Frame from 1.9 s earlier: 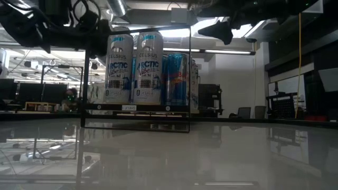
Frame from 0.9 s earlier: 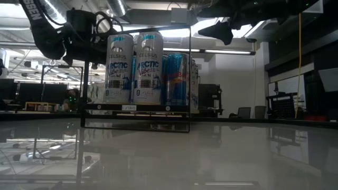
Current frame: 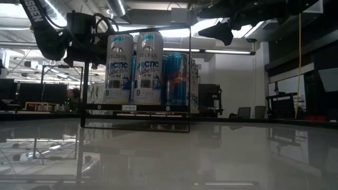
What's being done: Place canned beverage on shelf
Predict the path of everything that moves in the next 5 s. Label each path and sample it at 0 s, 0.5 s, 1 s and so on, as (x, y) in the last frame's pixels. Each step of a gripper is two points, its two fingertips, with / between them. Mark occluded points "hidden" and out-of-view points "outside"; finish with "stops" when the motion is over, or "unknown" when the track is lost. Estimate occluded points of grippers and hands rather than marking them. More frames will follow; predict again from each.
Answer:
robot's left gripper: (141, 63)/(145, 58) (141, 63)/(143, 58) (140, 66)/(141, 61) (141, 69)/(142, 65) (144, 74)/(144, 69) (149, 71)/(149, 66) (150, 77)/(151, 73) (150, 77)/(152, 73) (150, 76)/(152, 70) (150, 61)/(151, 56) (150, 60)/(151, 53)

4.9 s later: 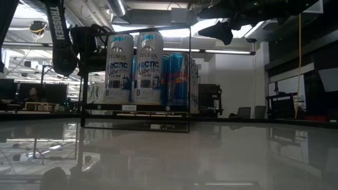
robot's left gripper: (150, 59)/(151, 53) (148, 55)/(149, 48) (144, 47)/(146, 39) (135, 67)/(138, 62) (138, 74)/(141, 70) (139, 73)/(142, 69) (139, 75)/(142, 71) (136, 56)/(138, 51) (127, 35)/(127, 27) (121, 7)/outside outside
robot's right gripper: (200, 18)/(198, 33) (200, 18)/(198, 33) (200, 18)/(198, 33) (202, 24)/(201, 39) stops

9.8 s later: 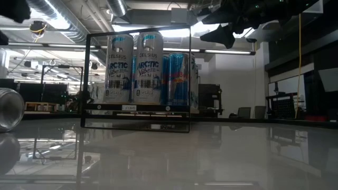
silver and white beverage can: (5, 110) (3, 109) (1, 108) (10, 88) (26, 56) (30, 57) (31, 70) (34, 81) (50, 84) (61, 83) (65, 78)
robot's left gripper: outside outside outside outside outside (42, 56)/(10, 61) (63, 59)/(36, 69) (53, 69)/(28, 78) (70, 69)/(52, 77) (71, 71)/(54, 79) (78, 64)/(62, 73)

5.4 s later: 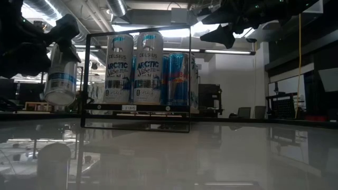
silver and white beverage can: (62, 74) (60, 78) (59, 66) (55, 50) (38, 22) (49, 2) (106, 0) hidden hidden hidden hidden
robot's left gripper: (80, 60)/(64, 70) (79, 63)/(63, 73) (80, 50)/(66, 63) (77, 39)/(63, 56) (61, 16)/(46, 38) outside/(72, 4) outside/(115, 4) outside outside outside outside
robot's right gripper: (202, 24)/(200, 39) (202, 24)/(200, 39) (203, 11)/(199, 31) outside/(197, 19) outside/(198, 9) outside outside outside outside outside outside

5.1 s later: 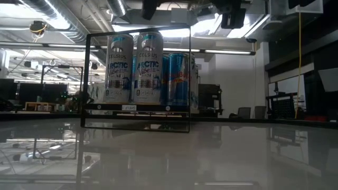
silver and white beverage can: hidden hidden hidden hidden hidden hidden hidden (251, 29) (265, 56) (265, 69) (266, 79)
robot's left gripper: outside outside/(198, 1) outside/(197, 3) outside/(196, 1) outside outside outside outside outside outside (117, 14)/(127, 17)
robot's right gripper: outside outside outside outside outside outside (225, 5)/(229, 20) (240, 43)/(252, 44) (250, 70)/(264, 72) (250, 84)/(264, 84) (249, 94)/(264, 94)

